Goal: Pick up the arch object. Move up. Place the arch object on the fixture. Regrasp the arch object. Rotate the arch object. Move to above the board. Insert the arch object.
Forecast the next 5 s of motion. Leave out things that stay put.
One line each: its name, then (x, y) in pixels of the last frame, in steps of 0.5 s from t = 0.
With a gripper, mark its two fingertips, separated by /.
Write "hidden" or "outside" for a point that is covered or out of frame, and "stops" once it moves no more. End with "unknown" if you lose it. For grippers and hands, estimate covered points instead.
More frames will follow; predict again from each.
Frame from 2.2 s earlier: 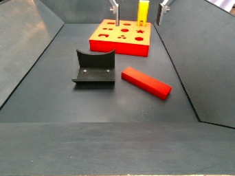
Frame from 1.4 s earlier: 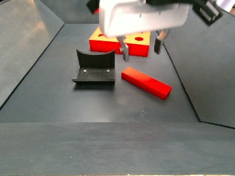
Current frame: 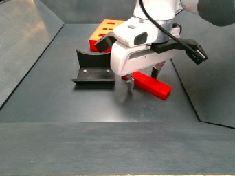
red arch block: (146, 83) (145, 83) (146, 83) (145, 80) (147, 70) (149, 58) (153, 42) (152, 27) (142, 19) (129, 16) (116, 16)
gripper: (132, 88)/(152, 79) (138, 86)/(147, 82) (140, 85)/(148, 81) (138, 84)/(147, 80) (140, 73)/(149, 70) (141, 63)/(151, 59) (143, 47)/(154, 44) (146, 30)/(158, 27) (131, 22)/(146, 22) (118, 18)/(134, 20) (106, 16)/(122, 18)

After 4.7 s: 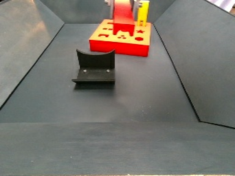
red arch block: (123, 15) (111, 16) (102, 17) (95, 20) (96, 30) (96, 42) (96, 54) (95, 56) stops
gripper: (113, 17)/(129, 19) (103, 17)/(118, 19) (94, 17)/(109, 18) (87, 15)/(101, 16) (88, 23)/(102, 23) (89, 46)/(101, 45) (89, 57)/(100, 56) (81, 56)/(107, 56) (78, 40)/(106, 40) (74, 19)/(105, 19) outside

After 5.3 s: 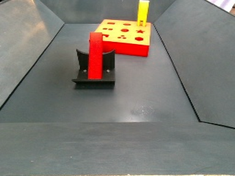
red arch block: (95, 56) (95, 56) (95, 56) (95, 56) (95, 56) (95, 56) (95, 56) (95, 56) (99, 53) (108, 44) (129, 24)
gripper: outside outside outside outside outside outside (79, 13)/(109, 11) (81, 36)/(108, 34) (91, 46)/(102, 45) (100, 35)/(113, 34) (116, 12)/(131, 12)

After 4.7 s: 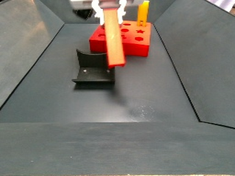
red arch block: (114, 37) (138, 15) (158, 13) (149, 18) (147, 19) (149, 18) (151, 18) (151, 18) (150, 17) stops
gripper: (106, 26)/(120, 25) (126, 1)/(142, 0) outside outside outside outside outside outside outside outside outside

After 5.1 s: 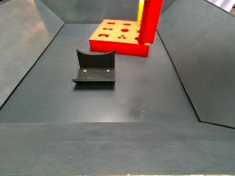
red arch block: (151, 15) (151, 16) (152, 17) (150, 32) (148, 45) (147, 50) stops
gripper: outside outside (162, 0)/outside (158, 21)/(144, 21) (154, 39)/(141, 39) (153, 42)/(141, 42) (158, 42)/(135, 42) (163, 28)/(134, 27) (166, 16)/(136, 17) (164, 15)/(139, 20) (160, 14)/(143, 22)

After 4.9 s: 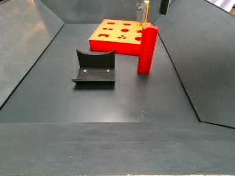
red arch block: (148, 50) (148, 50) (148, 50) (148, 50) (148, 50) (148, 50) (148, 50) (148, 50) (147, 50) (146, 48) (145, 32)
gripper: (161, 14)/(142, 21) (156, 13)/(147, 23) (151, 12)/(153, 23) (146, 12)/(159, 23) (142, 13)/(163, 23) (138, 14)/(167, 21) (136, 16)/(168, 20) (136, 17)/(168, 19) (135, 36)/(164, 36) (140, 42)/(153, 42) (139, 21)/(153, 22)

